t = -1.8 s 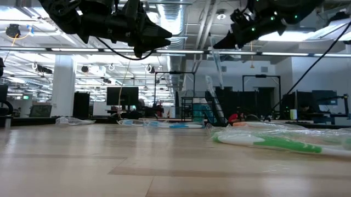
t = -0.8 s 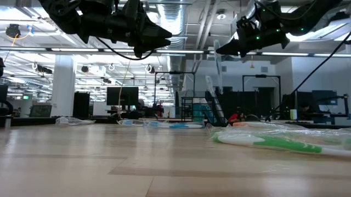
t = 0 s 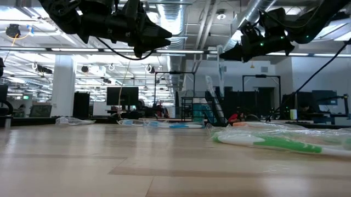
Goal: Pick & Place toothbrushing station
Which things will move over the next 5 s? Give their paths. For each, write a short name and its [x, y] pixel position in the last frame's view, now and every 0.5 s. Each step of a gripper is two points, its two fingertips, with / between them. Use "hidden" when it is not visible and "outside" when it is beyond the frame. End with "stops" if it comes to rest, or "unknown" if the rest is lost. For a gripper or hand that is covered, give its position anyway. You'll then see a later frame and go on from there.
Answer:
wrapped blue and white toothbrush: [221, 71] [222, 73] [220, 81] [218, 89] [219, 94] [218, 96] stops
robot's left gripper: [171, 43]/[172, 36] [171, 43]/[172, 36] [171, 43]/[172, 36] [171, 43]/[172, 36] [171, 43]/[172, 36] [171, 43]/[172, 36] [171, 43]/[172, 36] [171, 43]/[172, 36] [171, 43]/[172, 36] [165, 61]/[168, 57] [160, 99]/[164, 98]
robot's right gripper: [219, 57]/[219, 57] [220, 58]/[220, 58] [218, 59]/[218, 59] [215, 73]/[215, 73] [214, 79]/[214, 79] [216, 83]/[216, 83] [215, 81]/[216, 82] [220, 64]/[221, 66] [227, 63]/[226, 67] [225, 66]/[223, 70] [225, 74]/[223, 78]

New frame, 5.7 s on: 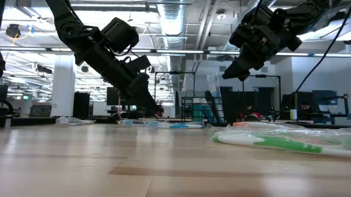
wrapped blue and white toothbrush: [174, 125] [174, 125] [174, 125] [174, 125] [173, 116] [171, 107] [180, 84] [189, 66] [194, 54] [198, 50] [197, 58]
robot's left gripper: [152, 107]/[157, 108] [146, 126]/[152, 129] [145, 128]/[149, 131] [143, 131]/[144, 132] [138, 127]/[138, 127] [142, 90]/[142, 90] [152, 67]/[152, 67] [161, 45]/[161, 45] [165, 33]/[165, 33] [166, 27]/[166, 27] [168, 35]/[168, 35]
robot's right gripper: [225, 73]/[223, 77] [225, 73]/[223, 77] [226, 74]/[223, 77] [226, 73]/[224, 77] [224, 70]/[221, 73] [220, 66]/[217, 69] [214, 51]/[211, 55] [208, 39]/[206, 43] [209, 32]/[206, 37] [206, 25]/[201, 31] [187, 32]/[178, 45]

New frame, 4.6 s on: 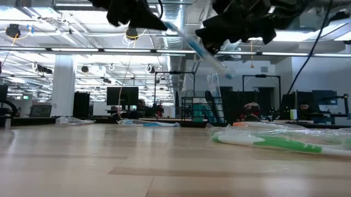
wrapped blue and white toothbrush: [199, 50] [197, 60] [196, 60] [191, 65] [189, 67] [190, 65] [198, 62] [207, 58] [214, 59] [215, 60] [221, 66]
robot's left gripper: [167, 29]/[167, 29] [167, 35]/[167, 35] [167, 36]/[167, 36] [167, 35]/[167, 35] [167, 36]/[167, 36] [163, 38]/[163, 40] [163, 44]/[164, 45] stops
robot's right gripper: [203, 24]/[196, 32] [185, 32]/[176, 45] [183, 35]/[177, 42] [179, 43]/[178, 43] [178, 45]/[177, 45] [180, 45]/[180, 45] [194, 36]/[194, 36] [203, 39]/[203, 39] [208, 46]/[208, 46] [212, 50]/[212, 50] [223, 51]/[223, 51]

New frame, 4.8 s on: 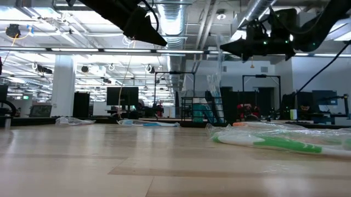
wrapped blue and white toothbrush: [219, 65] [224, 68] [224, 70] [224, 71] [223, 71] [220, 77] [219, 87] [218, 93] [218, 95] stops
robot's right gripper: [220, 48]/[220, 48] [227, 53]/[227, 53] [224, 61]/[224, 61] [224, 57]/[224, 57] [223, 57]/[223, 57] [220, 64]/[220, 64] [218, 73]/[218, 74] [218, 80]/[218, 80] [218, 80]/[219, 82] [218, 79]/[220, 83] [219, 60]/[220, 65]

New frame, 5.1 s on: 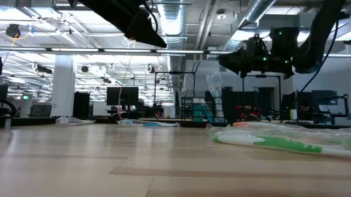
wrapped blue and white toothbrush: [149, 123] [149, 123] [149, 123] [149, 123] [149, 123] [149, 123] [150, 123] [150, 123] [150, 123] [149, 117] [146, 109]
robot's left gripper: [164, 46]/[165, 47] [142, 82]/[144, 83] [137, 92]/[139, 92] [121, 108]/[125, 109] [116, 111]/[123, 114] [114, 124]/[120, 128] [118, 122]/[123, 127] [120, 122]/[124, 126] [122, 123]/[124, 125] [124, 124]/[124, 124] [126, 121]/[126, 121]
robot's right gripper: [218, 57]/[218, 63] [217, 51]/[215, 57] stops

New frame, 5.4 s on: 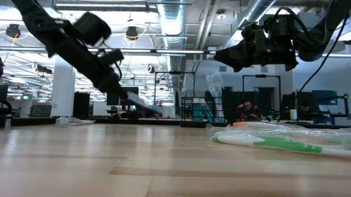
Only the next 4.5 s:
wrapped blue and white toothbrush: [145, 103] [154, 93] [166, 77] [182, 72] [183, 75] [185, 76] [184, 75] [182, 75] [182, 72] [191, 66]
robot's left gripper: [128, 97]/[128, 97] [131, 67]/[131, 67] [143, 47]/[143, 47] [162, 41]/[162, 41] [171, 42]/[171, 42] [173, 39]/[173, 39] [175, 37]/[175, 37] [174, 37]/[174, 37] [168, 37]/[169, 37] [164, 38]/[164, 38]
robot's right gripper: [215, 53]/[213, 57] [209, 45]/[207, 49] [189, 47]/[186, 52] [179, 42]/[176, 48] [179, 47]/[177, 53] [179, 51]/[177, 56] [177, 52]/[176, 54] [177, 53]/[176, 53] [178, 54]/[178, 54] [189, 44]/[189, 44]

